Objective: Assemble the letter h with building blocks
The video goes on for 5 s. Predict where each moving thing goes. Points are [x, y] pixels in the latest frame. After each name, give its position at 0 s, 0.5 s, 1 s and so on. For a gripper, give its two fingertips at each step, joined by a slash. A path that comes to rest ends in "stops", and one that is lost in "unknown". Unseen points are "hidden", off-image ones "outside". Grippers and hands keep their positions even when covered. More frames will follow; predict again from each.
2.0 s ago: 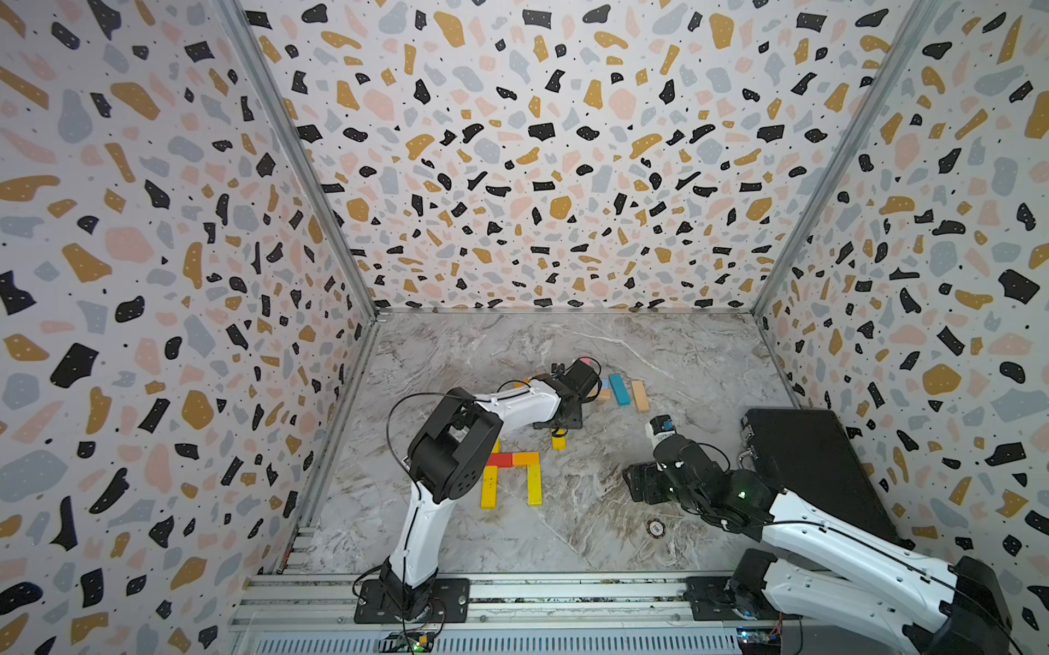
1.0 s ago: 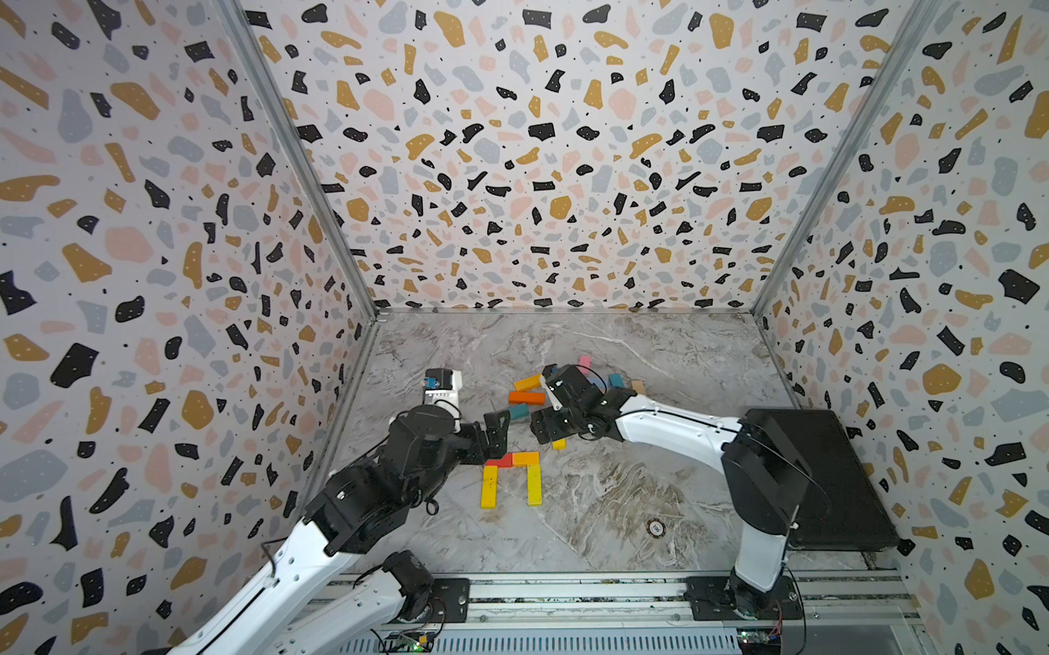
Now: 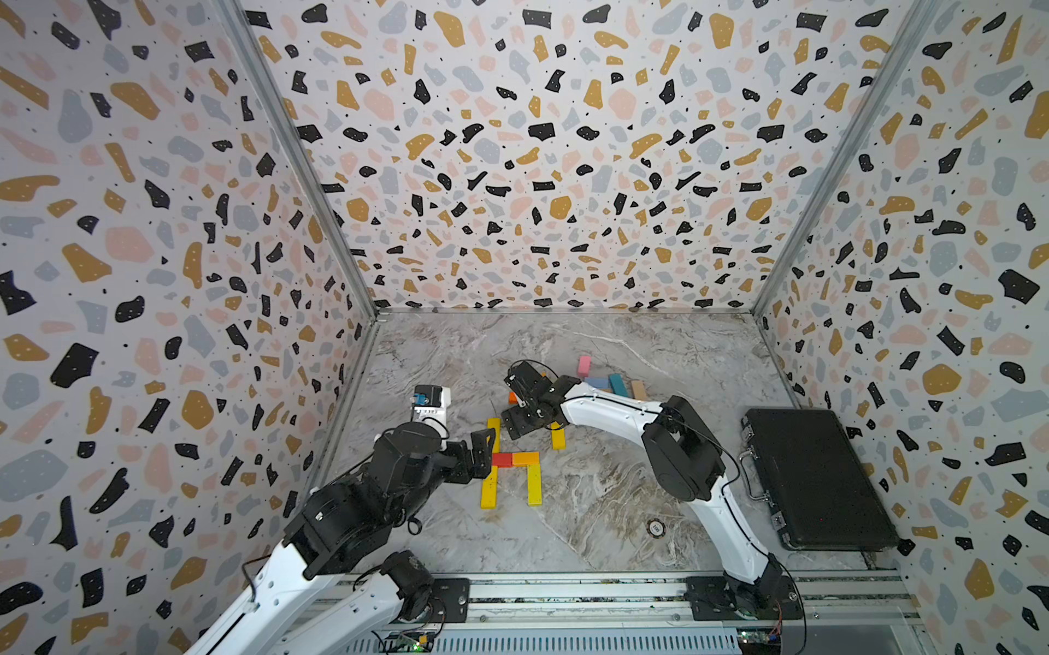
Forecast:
right gripper: [503, 416]/[513, 439] [500, 414]/[508, 437] [498, 409]/[508, 429] [499, 408]/[509, 427] [500, 408]/[510, 426] [523, 415]/[532, 435] [552, 445]/[559, 467] [547, 454]/[554, 473] stops

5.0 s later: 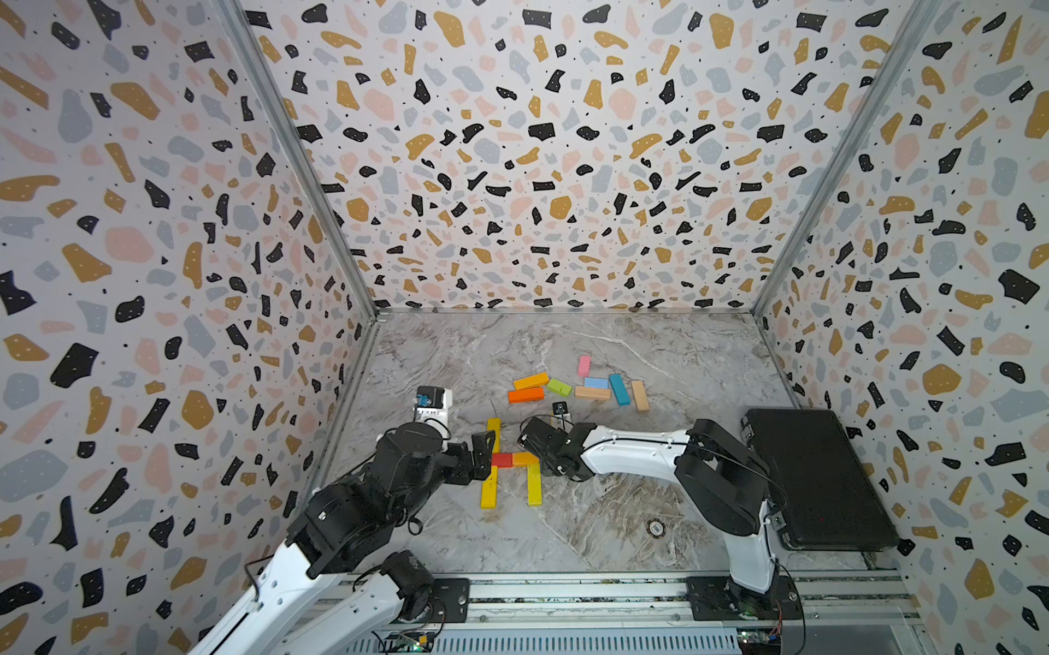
right gripper: [541, 455]/[549, 475] [539, 452]/[547, 472] [557, 420]/[562, 441] [574, 389]/[576, 410] [582, 371]/[582, 392] [583, 371]/[582, 390] [586, 365]/[585, 384] [591, 391]/[591, 409] [590, 439]/[590, 459] [586, 440]/[586, 461] [582, 442]/[582, 463]

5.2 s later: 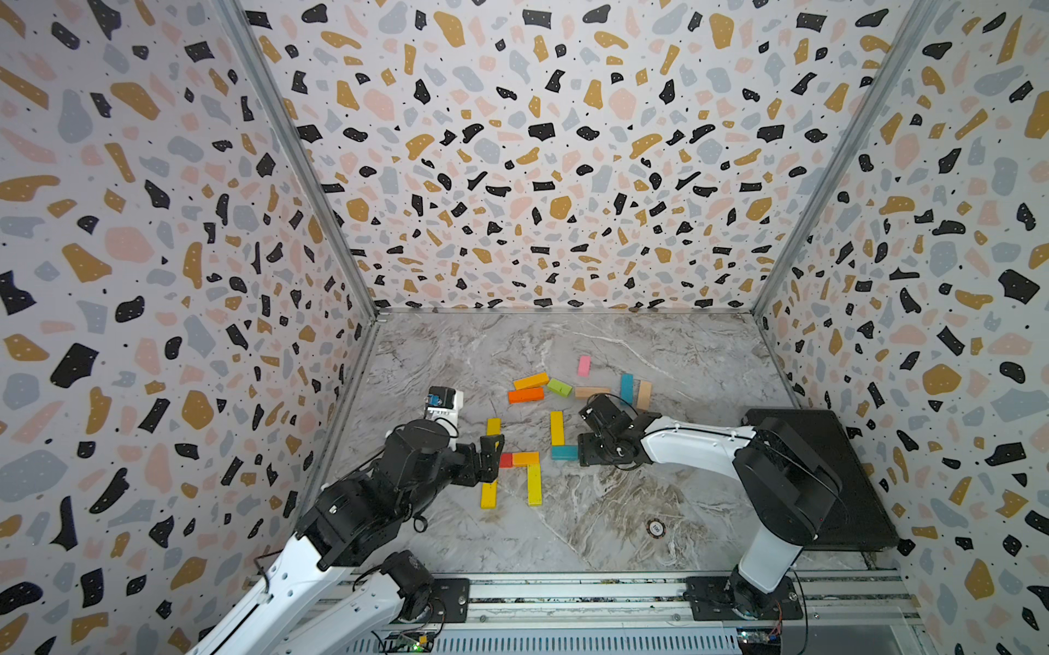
left gripper: [497, 480]/[502, 436] [497, 480]/[503, 437] [497, 480]/[503, 437] [497, 480]/[503, 437] [501, 477]/[508, 435] [513, 472]/[521, 431] [575, 409]/[574, 380] [587, 410]/[591, 385] [599, 411]/[609, 390] [601, 419]/[615, 403] [587, 439]/[603, 430]
right gripper: [580, 442]/[580, 463] [579, 436]/[579, 458] [582, 439]/[580, 460] [580, 439]/[579, 460] [581, 432]/[580, 455] [587, 416]/[588, 444] [613, 442]/[615, 472] [625, 443]/[627, 473] [637, 445]/[640, 474] [645, 445]/[648, 475] [646, 445]/[650, 475]

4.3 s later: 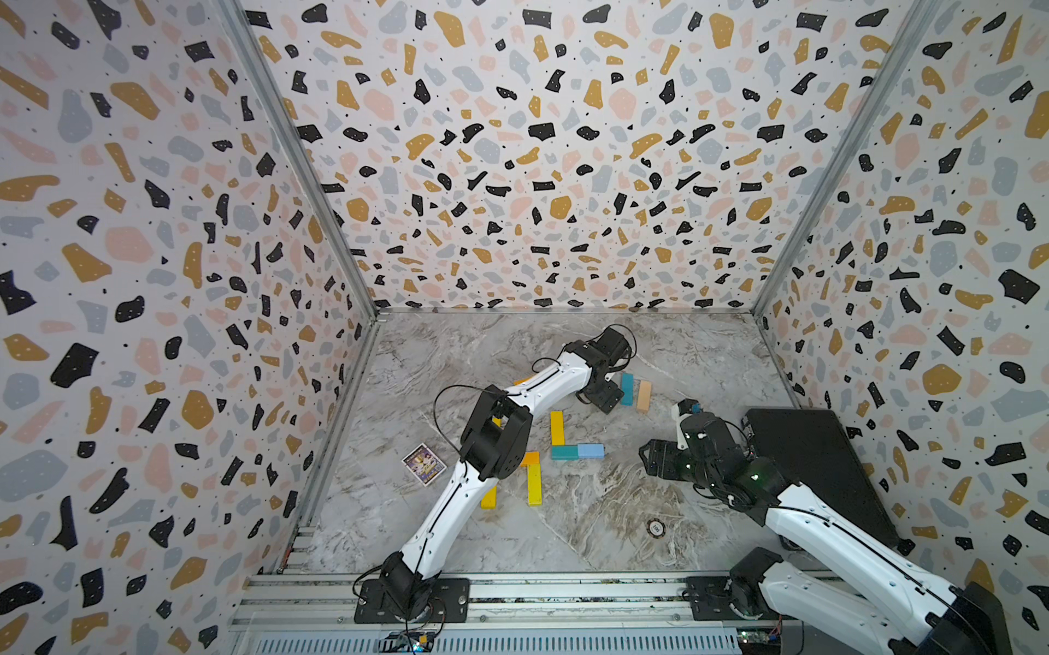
left gripper: [606, 411]/[620, 393] [592, 431]/[608, 419] [578, 451]/[596, 445] [564, 472]/[584, 472] [554, 492]/[577, 492] [556, 496]/[579, 496] [556, 498]/[579, 498] [556, 495]/[579, 495] stops

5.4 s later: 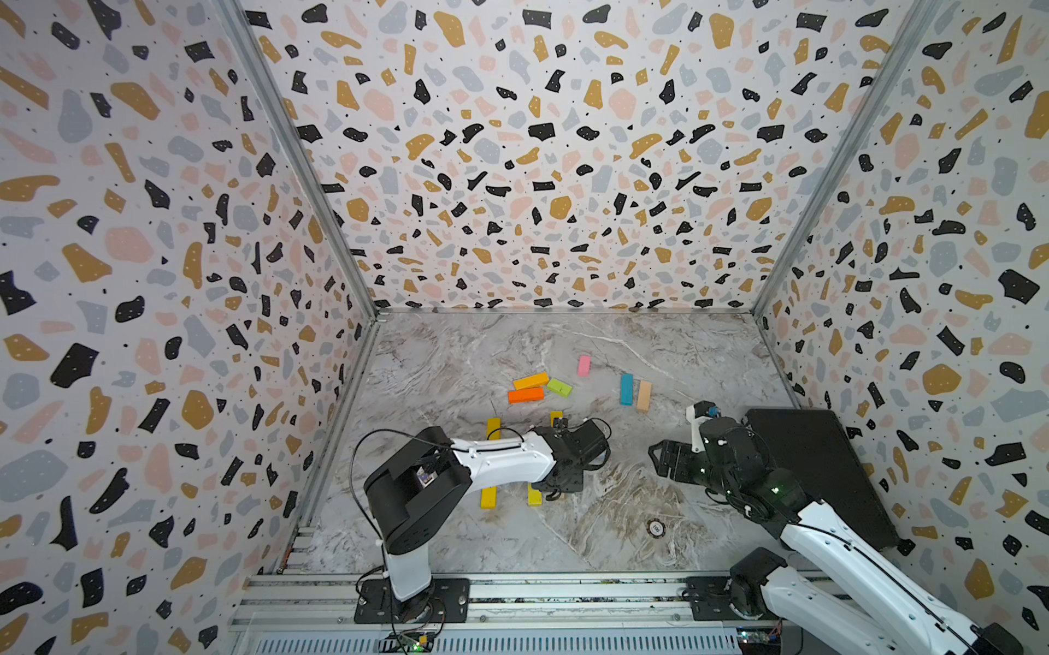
long teal block: [626, 388] [626, 388] [626, 388] hidden [626, 388] [626, 388] [625, 388] [625, 411] [620, 465] [611, 490] [607, 489]
left gripper: [552, 490]/[577, 490] [558, 478]/[584, 478] [562, 463]/[576, 440] [549, 472]/[554, 433] [531, 494]/[542, 454] [524, 503]/[537, 462] stops
right gripper: [651, 445]/[657, 475] [651, 445]/[657, 475] [643, 446]/[648, 475] [620, 403]/[620, 430] [612, 378]/[628, 394] [614, 385]/[640, 391] [612, 388]/[636, 393] [615, 412]/[635, 416] [609, 470]/[629, 472] [598, 496]/[619, 497] [594, 494]/[616, 496]

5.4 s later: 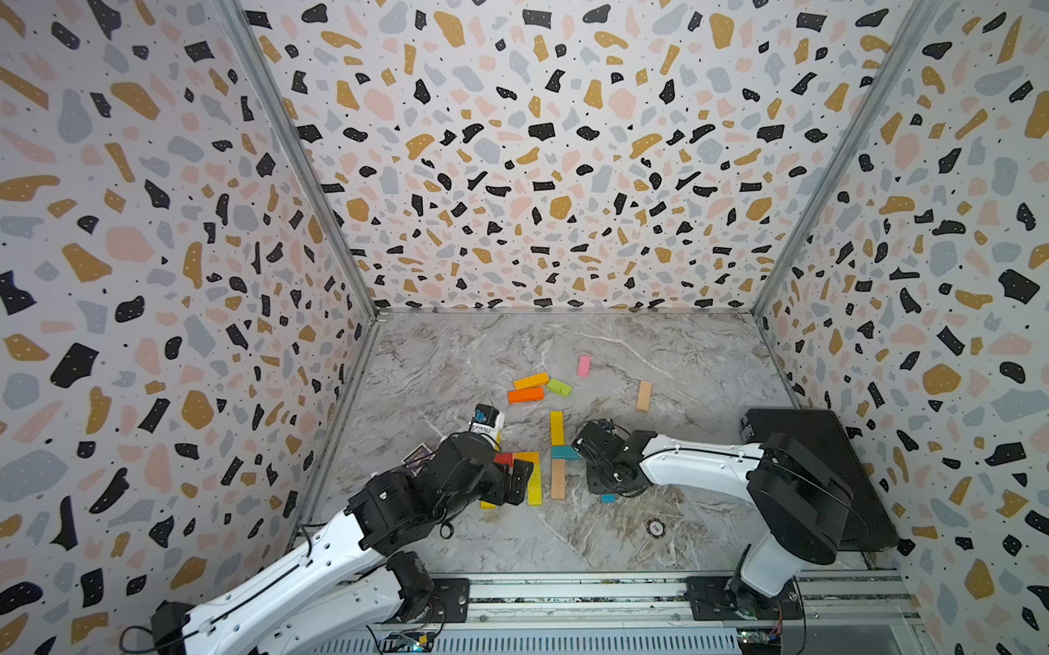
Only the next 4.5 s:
left gripper: [521, 503]/[533, 462] [520, 501]/[531, 462] [519, 501]/[530, 462] [518, 501]/[530, 462] [518, 501]/[529, 462] [518, 501]/[529, 462] [524, 502]/[535, 465] [536, 505]/[548, 471] [549, 507]/[562, 477] [548, 504]/[562, 473]
right gripper: [593, 490]/[615, 491] [590, 487]/[612, 488] [589, 485]/[611, 486] [589, 483]/[610, 484] [588, 481]/[610, 482] [588, 480]/[611, 481] [594, 471]/[613, 478] [605, 451]/[615, 469] [620, 429]/[621, 458] [631, 386]/[627, 412]

